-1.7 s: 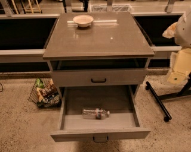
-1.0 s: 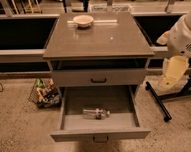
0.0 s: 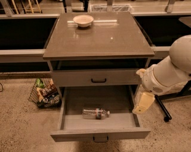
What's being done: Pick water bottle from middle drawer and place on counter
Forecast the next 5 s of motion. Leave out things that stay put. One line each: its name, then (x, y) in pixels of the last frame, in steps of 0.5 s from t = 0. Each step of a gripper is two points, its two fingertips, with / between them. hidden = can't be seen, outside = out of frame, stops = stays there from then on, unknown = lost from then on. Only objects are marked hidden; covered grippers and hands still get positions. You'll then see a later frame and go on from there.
robot gripper with yellow fingers: (137, 72)/(134, 112) (136, 74)/(133, 113) (131, 79)/(128, 116) (123, 87)/(120, 120) (116, 92)/(114, 122) (110, 94)/(109, 121) (109, 95)/(108, 121) (109, 95)/(108, 120) (107, 96)/(106, 120) (104, 97)/(103, 121) (101, 98)/(101, 121)

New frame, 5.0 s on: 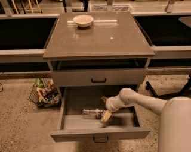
clear plastic water bottle: (95, 114) (95, 112) (95, 111) (96, 111) (98, 111) (100, 111) (100, 110) (99, 107) (96, 103) (97, 98) (100, 90)
robot gripper with yellow fingers: (101, 98)/(101, 121) (99, 102)/(99, 119) (97, 105)/(97, 116) (97, 105)/(97, 115) (100, 105)/(101, 116) (102, 105)/(105, 116) (102, 104)/(105, 116) (101, 100)/(105, 113) (99, 94)/(103, 109) (100, 89)/(104, 104) (103, 82)/(107, 96)

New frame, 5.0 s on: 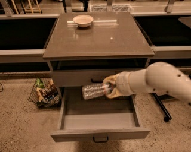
clear plastic water bottle: (100, 90) (106, 72) (112, 54) (108, 44) (104, 33) (104, 33) (104, 33) (106, 33) (111, 34) (113, 33) (115, 33)
robot gripper with yellow fingers: (103, 82)/(107, 96) (110, 64)/(113, 79) (117, 45)/(118, 62) (112, 36)/(113, 53) (109, 26)/(109, 42) (109, 26)/(109, 42) (110, 27)/(109, 41) (112, 28)/(110, 41) (117, 29)/(114, 42) (119, 29)/(115, 41) (121, 29)/(116, 40)

